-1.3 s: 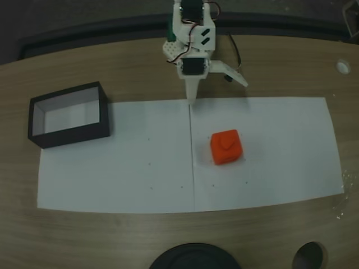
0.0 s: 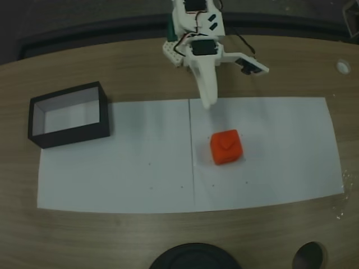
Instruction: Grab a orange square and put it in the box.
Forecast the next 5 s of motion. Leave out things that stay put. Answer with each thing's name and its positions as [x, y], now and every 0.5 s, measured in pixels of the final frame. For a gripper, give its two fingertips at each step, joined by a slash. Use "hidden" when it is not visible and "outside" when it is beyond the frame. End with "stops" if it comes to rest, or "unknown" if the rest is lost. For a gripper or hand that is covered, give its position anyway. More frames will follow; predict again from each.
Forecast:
orange cube: [226, 147] [226, 147] [226, 146] [226, 145] [221, 145] [161, 145] [98, 122] [77, 102] [69, 100] [67, 100] [71, 108]
gripper: [212, 105]/[210, 112] [245, 114]/[232, 107] [228, 149]/[220, 128] [227, 154]/[219, 132] [231, 156]/[226, 145] [148, 164]/[154, 155] [63, 103]/[77, 104] [57, 104]/[71, 105] [51, 101]/[64, 102] [45, 98]/[59, 100] [51, 106]/[69, 107]

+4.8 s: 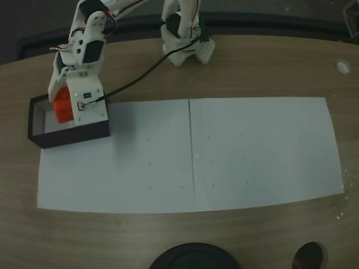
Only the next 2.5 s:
orange cube: [70, 103] [73, 117] stops
gripper: [49, 104]/[65, 105] [51, 106]/[73, 107] [113, 154]/[116, 152] [199, 159]/[199, 159] [207, 93]/[207, 93] [209, 93]/[209, 93]

